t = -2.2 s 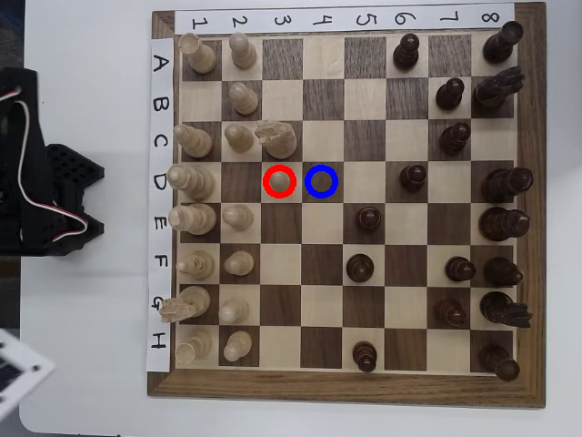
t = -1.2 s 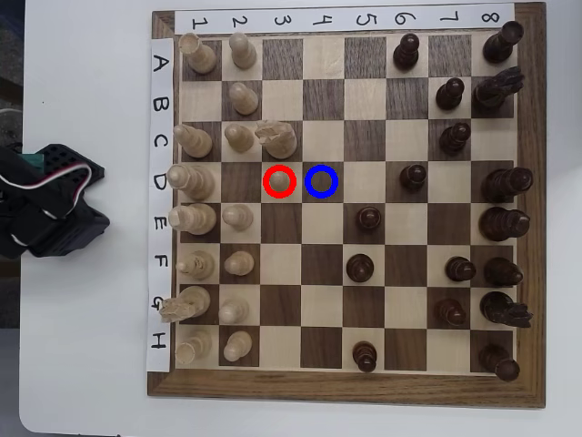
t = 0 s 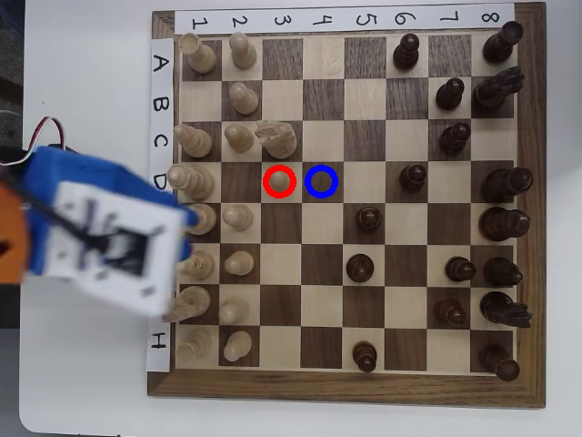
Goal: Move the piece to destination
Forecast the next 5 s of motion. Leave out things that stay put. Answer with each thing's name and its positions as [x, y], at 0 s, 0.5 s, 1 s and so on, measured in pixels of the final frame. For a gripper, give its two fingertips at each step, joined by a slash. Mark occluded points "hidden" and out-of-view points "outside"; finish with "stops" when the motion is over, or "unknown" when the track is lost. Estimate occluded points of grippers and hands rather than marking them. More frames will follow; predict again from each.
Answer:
gripper: [217, 212]/[214, 225] [241, 178]/[238, 199] [244, 171]/[241, 205] [254, 179]/[250, 216] [272, 167]/[269, 203] [277, 161]/[275, 193] [279, 161]/[278, 189] [277, 159]/[277, 186] [283, 158]/[282, 186] [283, 159]/[282, 184] [285, 158]/[285, 169]

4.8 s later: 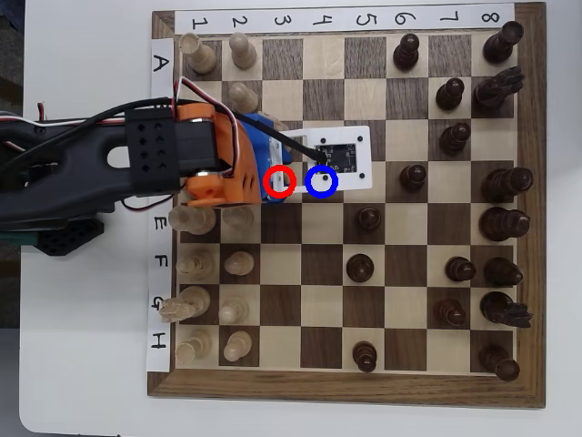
white pawn: [280, 178] hidden hidden hidden hidden hidden hidden hidden [309, 166] [311, 172] [320, 175]
gripper: [284, 158]/[283, 175] [287, 161]/[287, 168] [288, 168]/[287, 175] [286, 177]/[285, 184] [284, 179]/[283, 186] [282, 172]/[281, 180] [290, 167]/[288, 176] [299, 163]/[298, 173] [316, 152]/[315, 160] [311, 159]/[311, 167] [326, 160]/[325, 167]

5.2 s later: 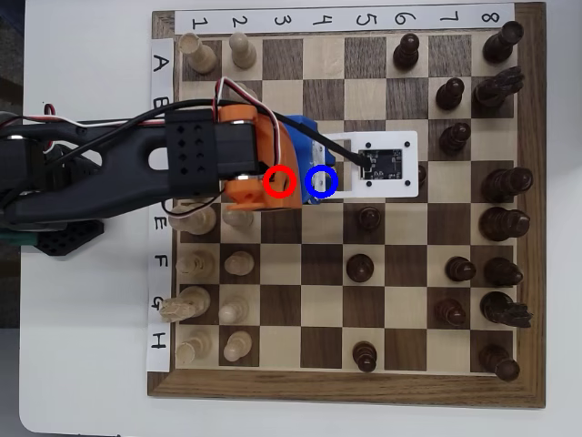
gripper: [328, 160]/[327, 168] [325, 174]/[324, 181] [325, 175]/[324, 182] [324, 172]/[323, 179] [324, 169]/[323, 176] [324, 169]/[322, 188] [324, 169]/[320, 202] [306, 171]/[303, 204] [304, 164]/[302, 196] [302, 162]/[300, 195] [303, 139]/[302, 163]

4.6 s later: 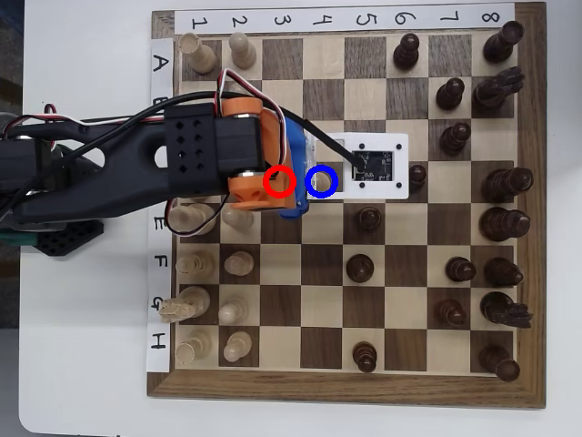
gripper: [303, 160]/[300, 193] [301, 132]/[301, 153] [270, 145]/[271, 152] [217, 305]/[215, 310] outside outside [13, 432]/[11, 435] [44, 382]/[44, 382] [53, 358]/[53, 358] [55, 354]/[55, 354] [55, 354]/[55, 354]

